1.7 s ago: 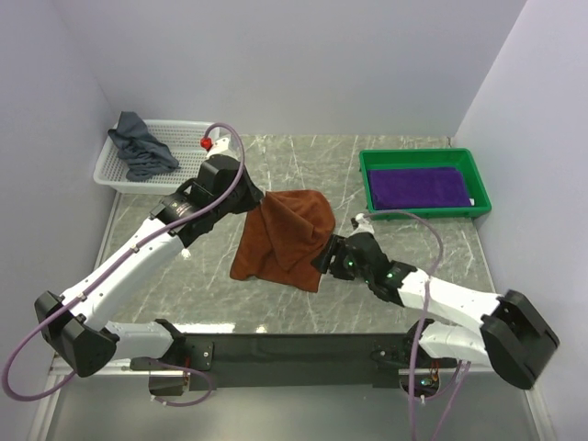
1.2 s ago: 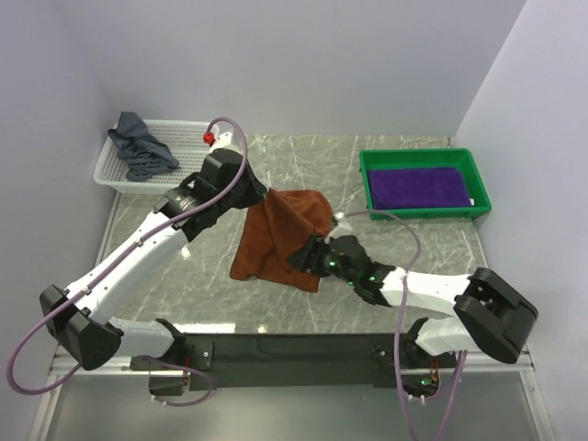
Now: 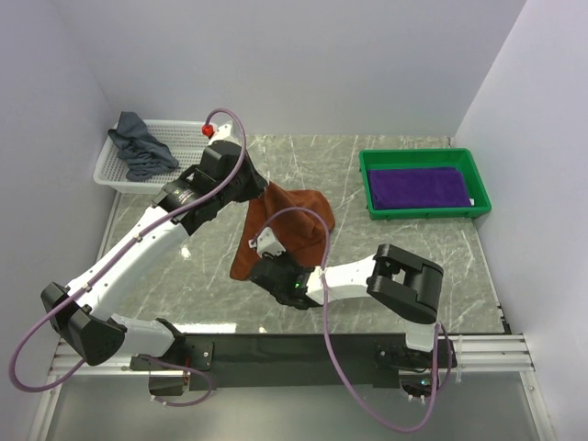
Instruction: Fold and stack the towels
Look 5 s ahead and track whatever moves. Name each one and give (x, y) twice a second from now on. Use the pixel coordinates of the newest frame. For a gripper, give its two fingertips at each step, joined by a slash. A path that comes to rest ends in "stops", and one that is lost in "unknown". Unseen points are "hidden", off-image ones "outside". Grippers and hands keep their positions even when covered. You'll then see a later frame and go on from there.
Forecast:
brown towel: (283, 238) (283, 238) (284, 230) (284, 209) (275, 177) (273, 178) (322, 209) (391, 240) (369, 227) (315, 232) (274, 255)
robot's left gripper: (266, 182)/(266, 182) (262, 181)/(262, 181) (246, 186)/(246, 186) (229, 126)/(229, 126) (187, 87)/(187, 87) (162, 79)/(162, 79) (153, 104)/(153, 104) (112, 105)/(112, 105) (221, 162)/(227, 161) (201, 183)/(221, 178) (203, 224)/(222, 217)
robot's right gripper: (286, 256)/(287, 255) (294, 256)/(294, 256) (313, 242)/(313, 242) (351, 157)/(351, 157) (380, 110)/(380, 110) (397, 108)/(397, 108) (403, 135)/(403, 135) (464, 137)/(464, 137) (323, 123)/(323, 123) (336, 85)/(336, 85) (292, 310)/(292, 310)

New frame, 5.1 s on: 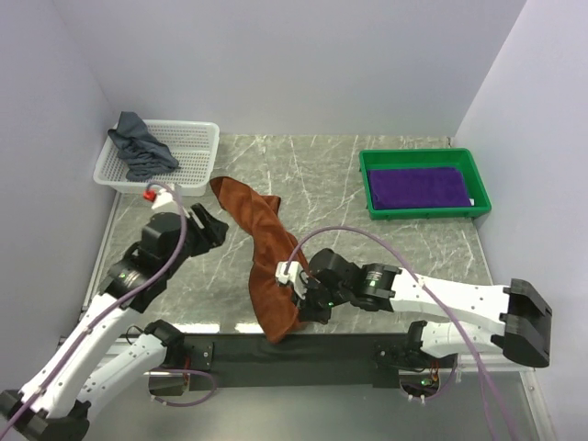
brown towel: (268, 258) (272, 264) (274, 267) (279, 261) (287, 250) (287, 247) (292, 245) (295, 241) stops
robot's left gripper: (207, 232)/(227, 225) (230, 269)/(251, 262) (246, 275)/(260, 271) (253, 275)/(253, 275) (238, 265)/(239, 265) (263, 232)/(264, 232) (291, 226)/(293, 226) (280, 219)/(307, 213) (262, 247)/(286, 243) (272, 257)/(290, 255) (278, 263)/(287, 262)
robot's right gripper: (298, 319)/(298, 319) (300, 285)/(314, 274) (303, 267)/(314, 264) (314, 251)/(314, 251) (323, 209)/(338, 209) (312, 265)/(323, 262) (321, 269)/(325, 269) (328, 264)/(331, 265) stops

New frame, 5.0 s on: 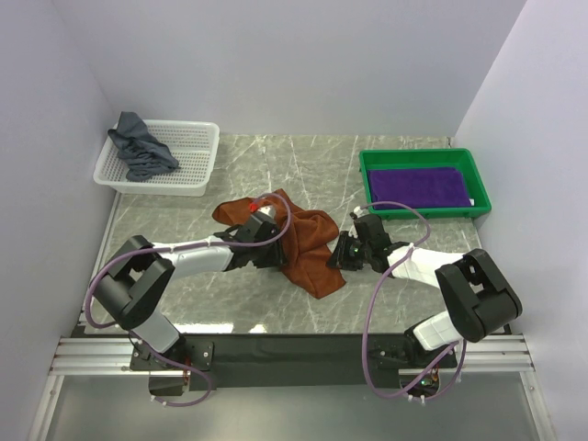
robot's left gripper: (277, 263)/(286, 262) (287, 255)/(291, 255) (270, 260)/(270, 260) (226, 287)/(238, 286) (226, 286)/(248, 282) (241, 284)/(255, 282) (248, 284)/(248, 284) (248, 264)/(248, 264) (254, 253)/(264, 251) (233, 266)/(256, 258) (234, 274)/(254, 267)
robot's right gripper: (327, 264)/(330, 265) (328, 264)/(330, 265) (329, 265)/(332, 266) (330, 275)/(335, 275) (337, 279)/(343, 279) (340, 282)/(348, 283) (341, 284)/(341, 284) (343, 249)/(343, 249) (330, 246)/(335, 245) (345, 262)/(354, 263) (337, 275)/(345, 276)

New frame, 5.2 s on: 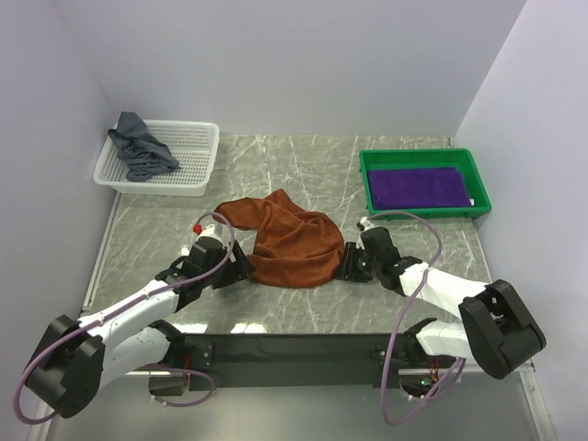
brown towel: (288, 241) (287, 239) (285, 237) (284, 234) (284, 234) (285, 230) (287, 226) (286, 226) (286, 226) (289, 253) (295, 263)
robot's left gripper: (234, 276)/(255, 268) (237, 275)/(255, 269) (247, 278)/(262, 272) (255, 281)/(269, 276) (269, 281)/(274, 279) (257, 236)/(257, 236) (246, 225)/(256, 217) (257, 232)/(271, 223) (265, 214)/(265, 214) (238, 299)/(238, 299) (238, 309)/(240, 308)
robot's right gripper: (335, 274)/(342, 274) (336, 261)/(336, 261) (325, 232)/(325, 232) (318, 221)/(318, 221) (318, 222)/(318, 222) (329, 230)/(329, 230) (336, 240)/(336, 240) (333, 239)/(333, 239) (337, 237)/(337, 237) (357, 279)/(357, 279) (359, 298)/(359, 298)

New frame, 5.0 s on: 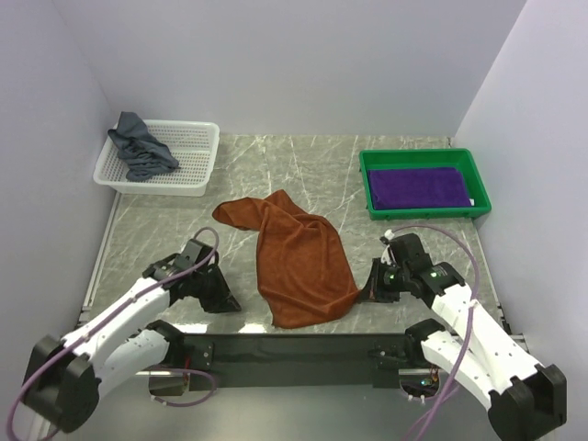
brown towel: (295, 263) (295, 263) (296, 263) (298, 264) (300, 265) (295, 274) (293, 277) (293, 277) (293, 277) (295, 293) (296, 296)
robot's left gripper: (238, 309)/(240, 308) (238, 296)/(261, 284) (250, 247)/(268, 239) (256, 246)/(263, 243) (250, 245)/(250, 245) (242, 294)/(242, 294) (231, 264)/(251, 253) (239, 242)/(252, 235) (246, 230)/(246, 230) (239, 285)/(239, 285) (230, 267)/(249, 258)
robot's right gripper: (359, 298)/(359, 298) (353, 274)/(368, 277) (336, 230)/(349, 231) (330, 232)/(339, 232) (342, 227)/(342, 227) (356, 284)/(356, 284) (333, 238)/(346, 238) (314, 230)/(326, 230) (322, 224)/(322, 224) (336, 279)/(339, 279) (332, 250)/(343, 249)

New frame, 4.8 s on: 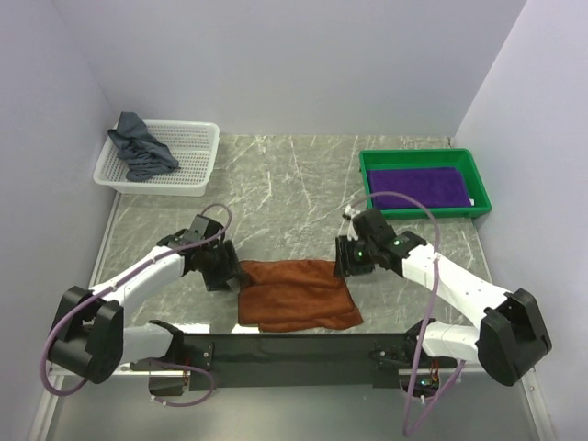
robot's left gripper: (230, 288)/(246, 280) (235, 271)/(251, 263) (250, 270)/(250, 270) (243, 248)/(243, 248) (239, 295)/(239, 295) stops
robot's right gripper: (334, 274)/(345, 273) (329, 256)/(339, 255) (332, 261)/(332, 261) (330, 269)/(330, 269) (322, 263)/(331, 261) (299, 254)/(311, 251) (303, 257)/(303, 257) (293, 274)/(295, 273) (301, 272)/(306, 268) (302, 267)/(315, 261) (303, 273)/(309, 271)

